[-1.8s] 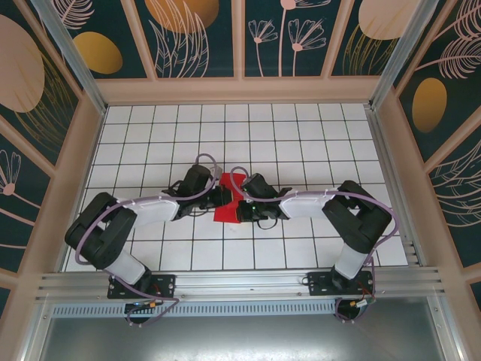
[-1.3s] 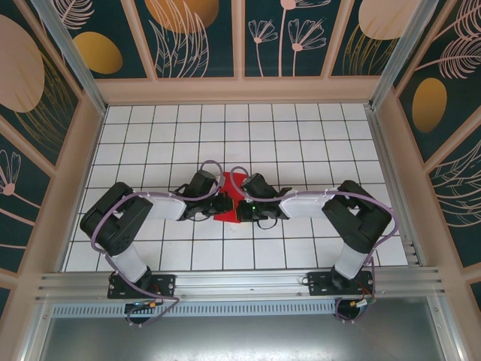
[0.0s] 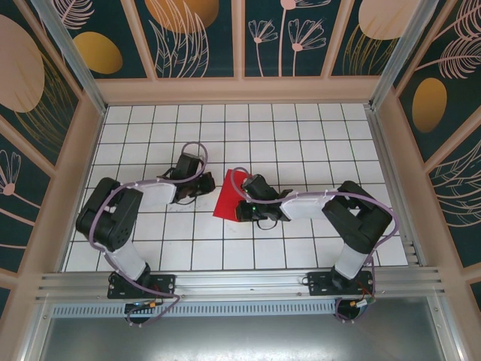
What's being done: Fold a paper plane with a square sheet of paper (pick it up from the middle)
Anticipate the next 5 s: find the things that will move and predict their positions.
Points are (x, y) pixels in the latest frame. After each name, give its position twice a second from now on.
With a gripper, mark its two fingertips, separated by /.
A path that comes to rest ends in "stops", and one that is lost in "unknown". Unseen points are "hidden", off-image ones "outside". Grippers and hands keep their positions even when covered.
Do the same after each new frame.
robot's left gripper: (212, 185)/(213, 185) (231, 195)/(231, 195) (234, 200)/(234, 200) (233, 203)/(233, 203) (232, 203)/(233, 203) (232, 203)/(232, 202) (230, 201)/(235, 199) (217, 194)/(231, 187) (213, 197)/(230, 188) (221, 201)/(236, 192) (229, 197)/(239, 190)
robot's right gripper: (240, 215)/(240, 215) (249, 215)/(250, 215) (242, 210)/(243, 210) (240, 210)/(240, 210) (239, 211)/(239, 211) (248, 223)/(249, 223) (253, 203)/(257, 204) (246, 196)/(252, 197) (245, 199)/(247, 200) (248, 195)/(248, 195) (250, 195)/(250, 196)

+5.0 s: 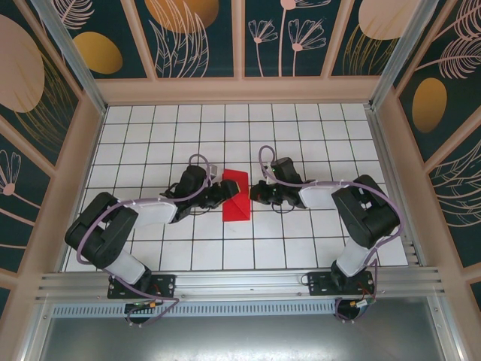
red folded paper: (236, 196) (237, 195) (237, 195) (233, 184) (230, 173) (182, 156) (177, 170) (187, 177) (193, 181) (194, 183) (203, 186)
robot's left gripper: (229, 196)/(239, 190) (228, 198)/(238, 191) (232, 198)/(240, 194) (238, 197)/(241, 196) (235, 184)/(236, 184) (193, 159)/(195, 159) (181, 181)/(182, 181) (191, 185)/(202, 186) (192, 162)/(219, 160) (157, 178)/(181, 167) (148, 184)/(170, 169)
robot's right gripper: (250, 195)/(250, 196) (250, 194)/(250, 194) (250, 194)/(251, 194) (252, 176)/(262, 181) (266, 165)/(285, 176) (274, 170)/(294, 181) (277, 174)/(298, 185) (275, 175)/(296, 185) (257, 173)/(276, 180) (197, 178)/(205, 179) (190, 186)/(198, 187)

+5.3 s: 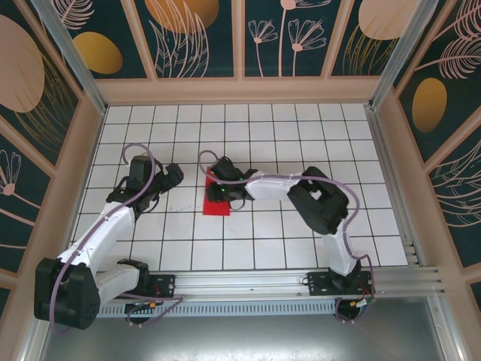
red folded paper: (217, 192) (228, 195) (240, 199) (242, 199) (241, 199) (241, 198) (241, 198) (240, 198) (240, 196) stops
robot's left gripper: (154, 185)/(176, 172) (185, 187)/(200, 178) (223, 191)/(229, 188) (233, 192)/(236, 190) (230, 197)/(231, 196) (229, 196)/(231, 196) (229, 196)/(231, 196) (230, 195)/(232, 195) (232, 188)/(235, 187) (232, 193)/(233, 193) (228, 183)/(234, 181)
robot's right gripper: (211, 195)/(219, 194) (235, 200)/(246, 199) (258, 193)/(276, 201) (258, 199)/(272, 208) (257, 204)/(267, 210) (253, 207)/(262, 212) (252, 211)/(258, 216) (256, 213)/(256, 213) (254, 211)/(254, 211) (247, 207)/(247, 207) (240, 204)/(240, 204)

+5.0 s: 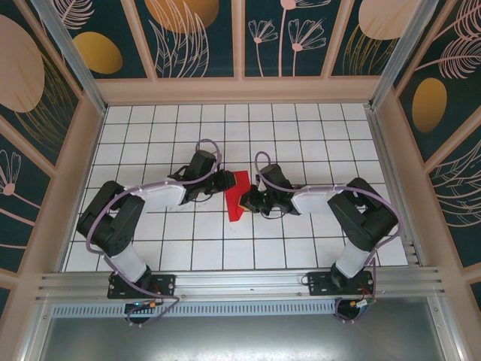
robot's right gripper: (240, 204)/(240, 204) (237, 202)/(237, 202) (232, 199)/(232, 199) stops

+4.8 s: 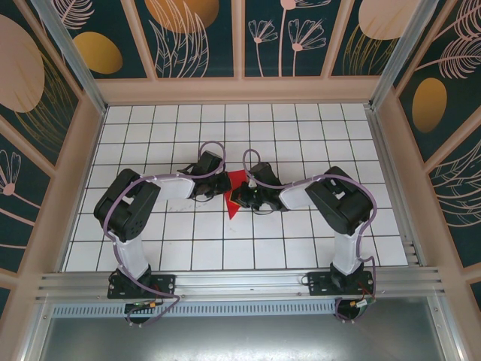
robot's left gripper: (227, 186)/(229, 186) (221, 182)/(225, 181) (210, 177)/(214, 175) (217, 188)/(218, 187) (226, 193)/(227, 193) (226, 197)/(226, 197) (226, 195)/(227, 195) (226, 196)/(227, 196) (227, 196)/(228, 195) stops
robot's right gripper: (231, 199)/(231, 199) (229, 197)/(231, 199) (226, 195)/(231, 198) (230, 197)/(231, 198) (231, 198)/(231, 198) (231, 198)/(231, 198) (231, 198)/(231, 198) (231, 198)/(231, 198) (241, 191)/(241, 191) (245, 194)/(245, 194) (246, 194)/(246, 194)

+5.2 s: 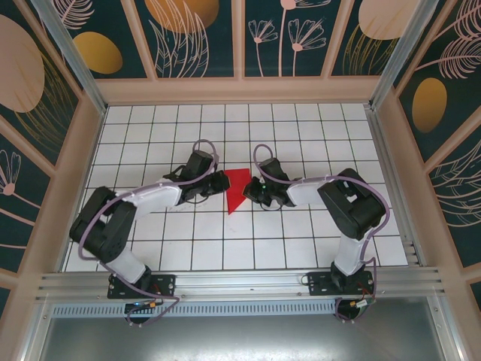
robot's left gripper: (227, 184)/(228, 184) (240, 197)/(241, 197) (236, 205)/(236, 205) (233, 207)/(234, 207) stops
robot's right gripper: (245, 194)/(246, 194) (245, 194)/(246, 194) (245, 194)/(246, 194) (245, 194)/(246, 194) (246, 194)/(246, 194) (241, 190)/(242, 191) (239, 200)/(239, 200) (259, 185)/(260, 185) (241, 190)/(241, 190) (252, 189)/(253, 190) (245, 188)/(245, 188)

